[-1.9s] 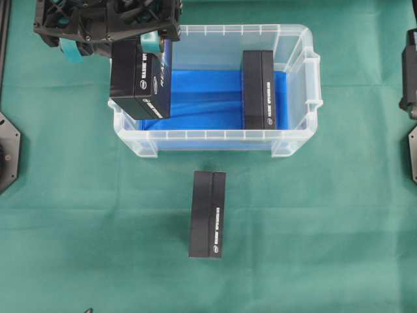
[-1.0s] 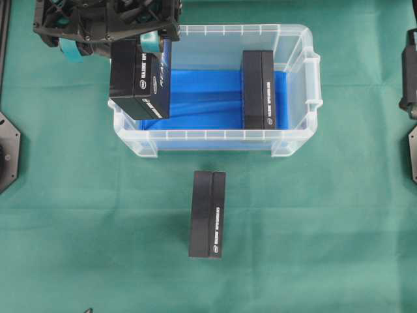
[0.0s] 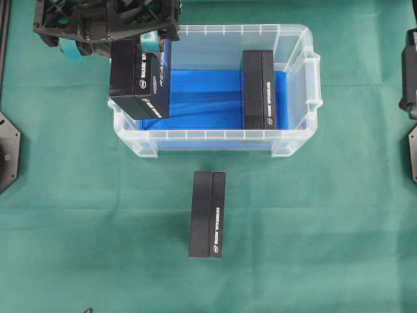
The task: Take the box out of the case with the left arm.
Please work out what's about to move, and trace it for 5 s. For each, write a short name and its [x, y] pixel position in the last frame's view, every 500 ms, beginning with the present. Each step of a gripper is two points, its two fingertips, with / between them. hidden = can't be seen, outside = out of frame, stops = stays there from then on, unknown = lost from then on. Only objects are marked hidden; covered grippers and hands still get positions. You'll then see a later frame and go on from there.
black RealSense box: [140, 61] [140, 61] [139, 74] [126, 125] [114, 177] [115, 189] [128, 198] [137, 214] [137, 221] stops
robot's left gripper: [119, 45]/[155, 43] [119, 44]/[155, 43] [118, 51]/[155, 50] [103, 114]/[140, 113] [91, 174]/[128, 175] [92, 183]/[128, 184] [116, 193]/[149, 194] [125, 215]/[154, 218] [121, 219]/[149, 221] [112, 216]/[158, 218] [113, 214]/[160, 215]

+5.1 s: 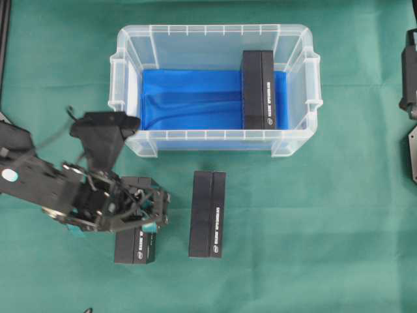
robot's left gripper: [112, 211]/[159, 211] [93, 198]/[145, 199] [70, 196]/[121, 200] [31, 187]/[82, 193] [27, 148]/[78, 149] [24, 88]/[74, 87] [23, 84]/[73, 82] [23, 84]/[73, 82] [36, 85]/[85, 83] [119, 77]/[171, 78] [184, 75]/[236, 76]

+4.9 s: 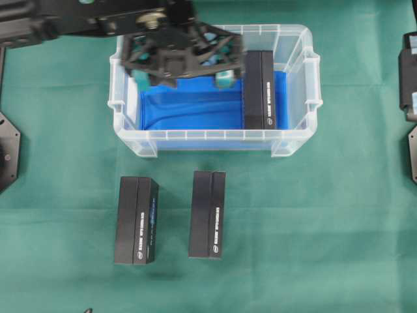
robot's left gripper: [173, 75]/[225, 76] [238, 77]/[289, 80] [246, 77]/[296, 82] [245, 78]/[295, 83] [245, 78]/[295, 83] [245, 78]/[295, 84] [241, 85]/[289, 90] [239, 81]/[285, 84] [239, 86]/[284, 88] [239, 91]/[283, 93] [254, 90]/[284, 91]

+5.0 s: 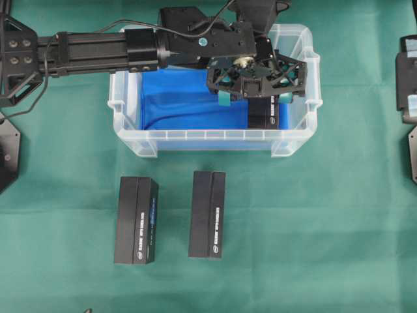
black RealSense box: [263, 91] [261, 91] [249, 84] [250, 74] [251, 67] [250, 69] [251, 69] [251, 69] [251, 69] [252, 70] [256, 110]
robot's left gripper: [255, 90]/[284, 91] [249, 91]/[278, 92] [238, 76]/[270, 78] [242, 55]/[278, 55] [237, 46]/[275, 46] [237, 46]/[275, 46] [237, 46]/[275, 47] [237, 47]/[274, 47] [238, 47]/[275, 47] [238, 46]/[275, 47] [243, 77]/[281, 78]

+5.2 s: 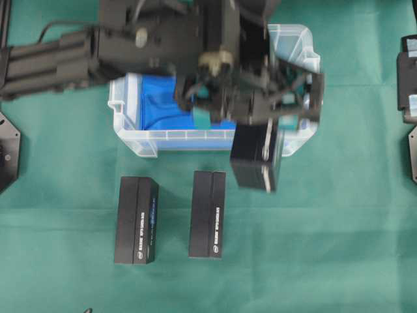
black RealSense box: [258, 136] [255, 172] [253, 197] [250, 209] [247, 219] [249, 220] [251, 221] [254, 223] [256, 225] stops
robot's left gripper: [245, 111]/[283, 114] [237, 178]/[276, 184] [236, 180]/[275, 186] [238, 198]/[273, 202] [233, 212]/[263, 214] [236, 217]/[266, 220] [242, 215]/[271, 218] [234, 214]/[279, 218] [230, 211]/[276, 216] [245, 194]/[297, 199] [236, 196]/[288, 203]

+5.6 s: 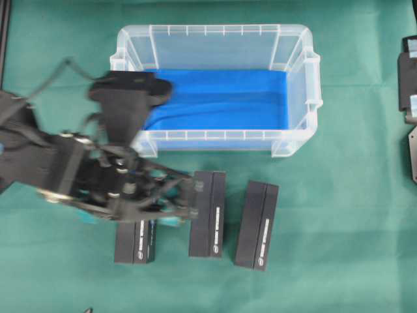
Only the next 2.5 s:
robot's left gripper: [134, 193]/[184, 198] [45, 192]/[91, 203] [30, 186]/[75, 198] [42, 148]/[86, 157] [35, 95]/[81, 97] [29, 72]/[75, 73]

